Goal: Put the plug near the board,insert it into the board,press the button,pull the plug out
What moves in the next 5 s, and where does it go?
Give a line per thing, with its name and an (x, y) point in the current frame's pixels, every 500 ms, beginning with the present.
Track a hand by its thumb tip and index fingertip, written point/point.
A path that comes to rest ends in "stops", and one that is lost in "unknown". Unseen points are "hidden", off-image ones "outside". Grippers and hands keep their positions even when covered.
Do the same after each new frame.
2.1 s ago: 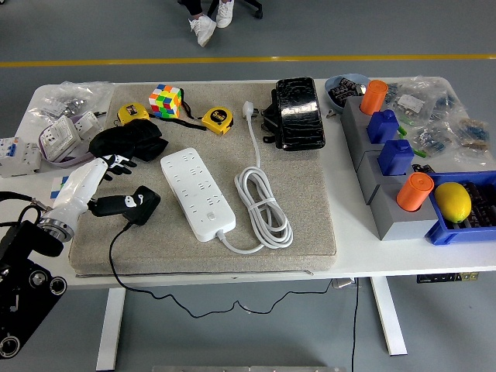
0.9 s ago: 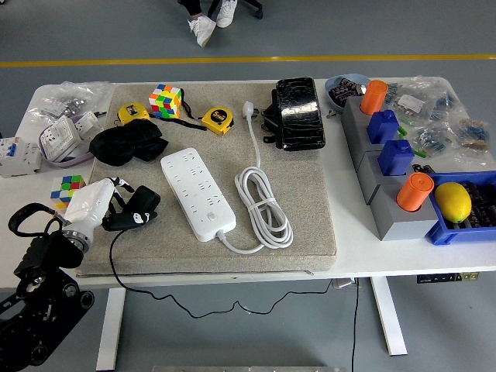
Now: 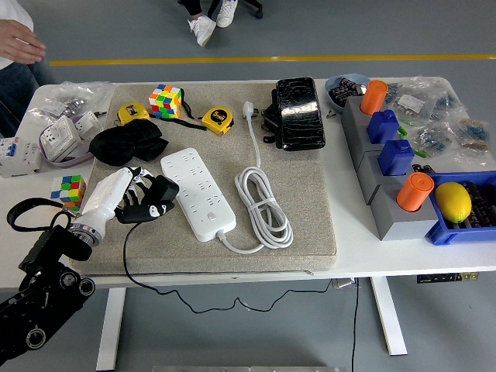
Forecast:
black power adapter plug: (160, 195) (181, 188) (179, 191) (173, 191) (169, 192) stops
white and black robot hand: (174, 205)/(157, 183) (191, 203)/(178, 173) (188, 205)/(177, 176) (182, 205)/(171, 176) (179, 206)/(168, 177) (179, 208)/(168, 179) (178, 210)/(167, 179) (182, 208)/(172, 175) (184, 208)/(172, 172) (184, 211)/(169, 173) (186, 215)/(169, 177)
human hand on the left: (37, 37)/(47, 48) (139, 40)/(151, 53) (175, 68)/(189, 80) (197, 130)/(203, 159) (201, 130)/(203, 159) stops

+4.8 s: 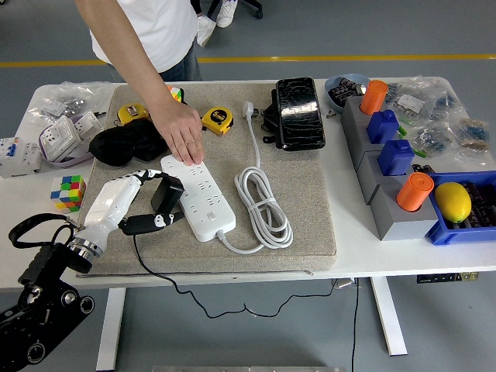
black power adapter plug: (167, 195) (168, 194) (174, 190) (178, 187) (177, 191) stops
white and black robot hand: (185, 215)/(170, 176) (188, 215)/(169, 178) (198, 214)/(178, 174) (206, 211)/(186, 170) (208, 210)/(193, 171) (220, 209)/(208, 171) (220, 241)/(223, 203) (208, 256)/(221, 212) (205, 260)/(219, 219) (207, 254)/(220, 215) (200, 206)/(199, 180)

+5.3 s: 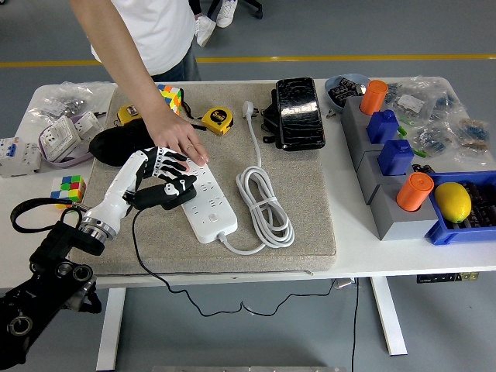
white and black robot hand: (196, 177)/(187, 159) (195, 178)/(185, 160) (194, 177)/(184, 157) (195, 192)/(186, 157) (206, 188)/(196, 152) (212, 226)/(217, 196) (203, 249)/(215, 213) (203, 253)/(215, 217) (204, 221)/(212, 188) (204, 190)/(204, 159) (196, 202)/(188, 166)

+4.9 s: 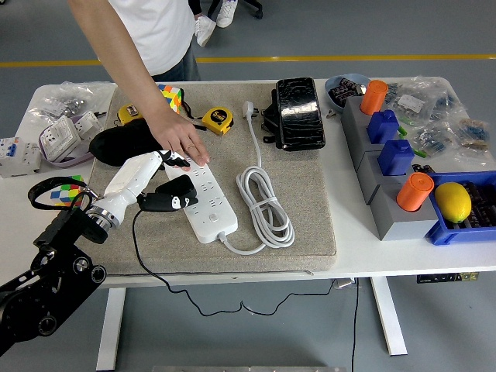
black power adapter plug: (176, 191) (176, 191) (178, 189) (177, 186) (156, 183) (149, 193) (147, 202) stops
white and black robot hand: (198, 201)/(190, 165) (191, 207)/(181, 172) (194, 195)/(181, 171) (190, 192)/(180, 168) (170, 190)/(159, 164) (164, 196)/(151, 172) (161, 201)/(151, 175) (154, 184)/(139, 153) (118, 142)/(100, 122) (105, 142)/(91, 121) (95, 146)/(82, 125)
human hand on the left: (195, 136)/(209, 160) (195, 136)/(209, 160) (195, 136)/(209, 160) (196, 136)/(210, 161) (181, 115)/(191, 141) (116, 53)/(115, 67) outside (105, 13)/(102, 20) outside outside outside
human hand on the right: outside outside outside outside (254, 32)/(258, 33) (218, 79)/(221, 92) (159, 129)/(167, 155) (161, 138)/(173, 162) (128, 114)/(140, 137) (13, 37)/(10, 47) outside

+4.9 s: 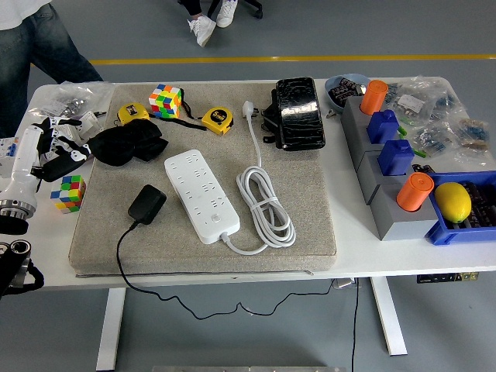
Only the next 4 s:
white and black robot hand: (96, 144)/(82, 123) (93, 152)/(80, 134) (93, 158)/(79, 142) (89, 159)/(75, 144) (91, 162)/(76, 147) (90, 160)/(76, 145) (90, 156)/(75, 141) (89, 153)/(74, 139) (88, 152)/(73, 137)

